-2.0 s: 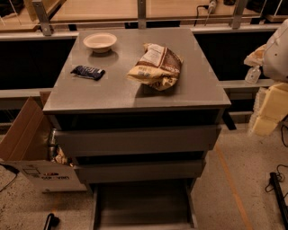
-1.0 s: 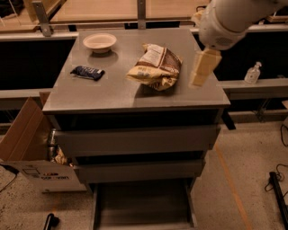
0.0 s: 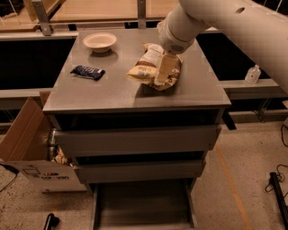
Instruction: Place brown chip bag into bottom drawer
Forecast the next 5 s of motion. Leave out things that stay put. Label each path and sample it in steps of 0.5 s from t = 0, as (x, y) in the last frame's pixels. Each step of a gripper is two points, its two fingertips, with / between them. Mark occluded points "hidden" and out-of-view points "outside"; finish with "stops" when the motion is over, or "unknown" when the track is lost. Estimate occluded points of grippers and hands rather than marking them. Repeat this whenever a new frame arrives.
brown chip bag: (156, 67) (156, 66) (158, 65) (158, 56) (155, 57) (155, 71) (171, 92) (170, 92) (163, 95) (168, 144) (182, 164)
robot gripper: (158, 84)/(158, 26) (152, 85)/(151, 40) (147, 79)/(150, 54) (149, 59)/(151, 46) (150, 51)/(151, 43) (159, 62)/(159, 52) (194, 93)/(193, 87) (192, 95)/(190, 89) (185, 101)/(184, 94) (200, 129)/(191, 119) (208, 148)/(200, 139)

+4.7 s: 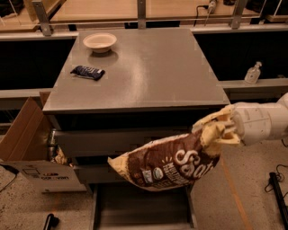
brown chip bag: (170, 160) (188, 166) (195, 168) (194, 168) (182, 174) (166, 183) (164, 188) (162, 189) (160, 196) (159, 196) (153, 196)
robot gripper: (205, 139)/(194, 128) (210, 153)/(203, 144) (210, 157)/(206, 150) (207, 158)/(204, 150) (194, 165)/(191, 158) (176, 174)/(174, 169) (172, 179)/(171, 174) (170, 182)/(169, 177) (167, 190)/(166, 185) (166, 190)/(165, 185) (162, 191)/(161, 186)

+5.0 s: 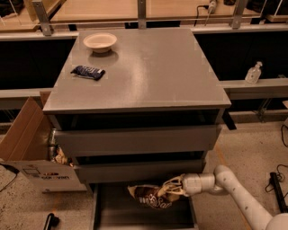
brown chip bag: (153, 196) (154, 195) (154, 196) (155, 196) (155, 197) (154, 199) (153, 205) (154, 213) (155, 214) (155, 211) (166, 219)
robot gripper: (162, 191)/(161, 186) (163, 192)/(162, 187) (162, 194)/(162, 188) (162, 194)/(162, 189) (162, 195)/(162, 189) (162, 198)/(161, 187) (165, 206)/(160, 181) (171, 212)/(161, 176) (171, 212)/(161, 176) (173, 213)/(166, 179) (187, 228)/(181, 185)

